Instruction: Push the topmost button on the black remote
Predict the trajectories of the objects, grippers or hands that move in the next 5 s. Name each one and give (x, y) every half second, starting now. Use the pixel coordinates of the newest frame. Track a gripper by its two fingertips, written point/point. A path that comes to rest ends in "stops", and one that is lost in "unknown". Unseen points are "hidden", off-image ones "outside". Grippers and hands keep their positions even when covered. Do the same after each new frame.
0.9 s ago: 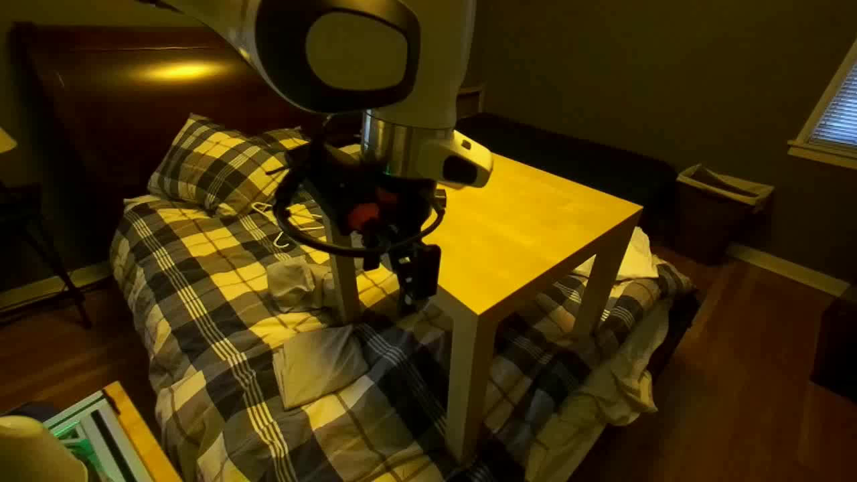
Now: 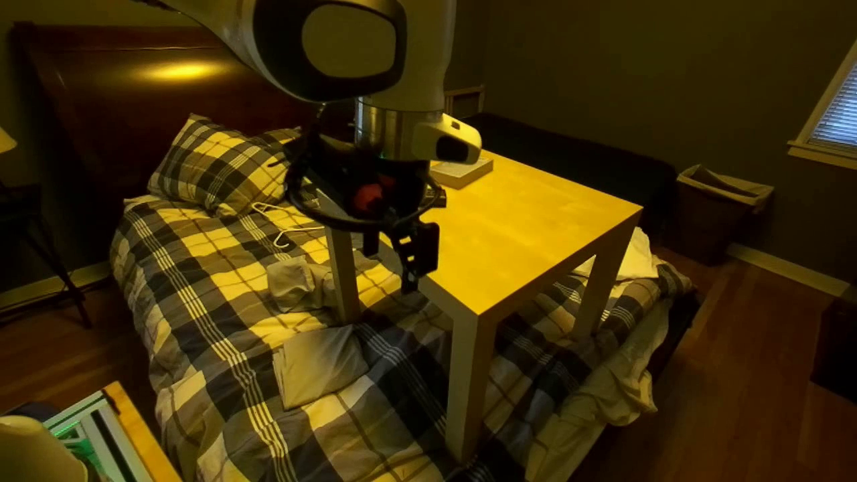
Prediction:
gripper: (409, 291)/(373, 257) (396, 201)/(358, 190) (390, 171)/(378, 170) (417, 172)/(417, 172) (443, 185)/(443, 185) (442, 188)/(442, 188) (440, 187)/(440, 187) stops

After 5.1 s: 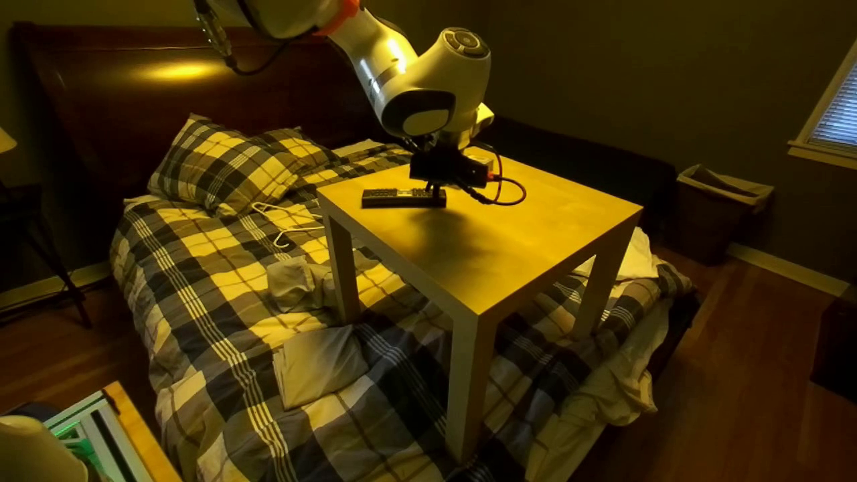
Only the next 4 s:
gripper: (437, 192)/(436, 192) (439, 191)/(439, 191) (440, 192)/(440, 192) (442, 194)/(441, 194) (445, 196)/(444, 196) (445, 197)/(445, 196) (448, 188)/(448, 188) (471, 182)/(456, 179) (460, 183)/(421, 170)

